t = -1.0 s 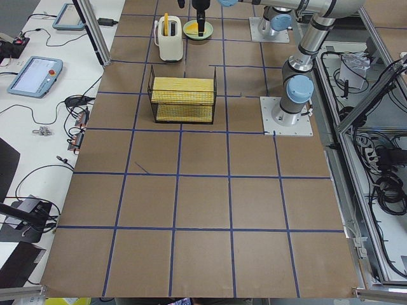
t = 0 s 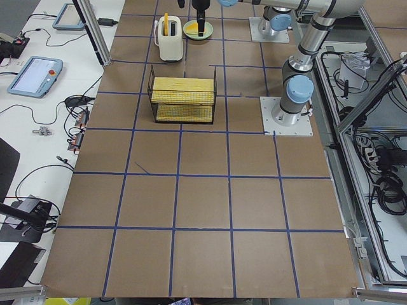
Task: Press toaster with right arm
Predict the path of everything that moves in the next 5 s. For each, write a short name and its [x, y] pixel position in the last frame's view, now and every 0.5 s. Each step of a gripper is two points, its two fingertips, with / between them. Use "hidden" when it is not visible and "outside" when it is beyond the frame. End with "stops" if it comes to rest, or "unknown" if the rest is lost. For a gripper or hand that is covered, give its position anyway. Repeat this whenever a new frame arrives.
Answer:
left gripper: outside outside [170, 2]/[171, 2] [169, 6]/[170, 6] [168, 11]/[169, 11] [168, 15]/[169, 15] [168, 19]/[170, 19] [168, 23]/[170, 23] stops

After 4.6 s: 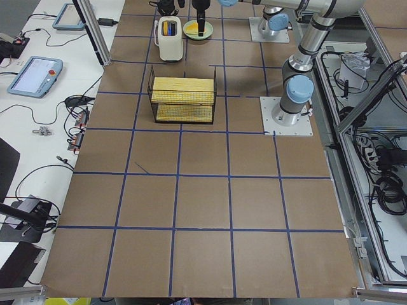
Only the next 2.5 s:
left gripper: [169, 24]/[170, 24] [169, 24]/[170, 24] [168, 24]/[170, 24] [165, 15]/[171, 15] outside outside

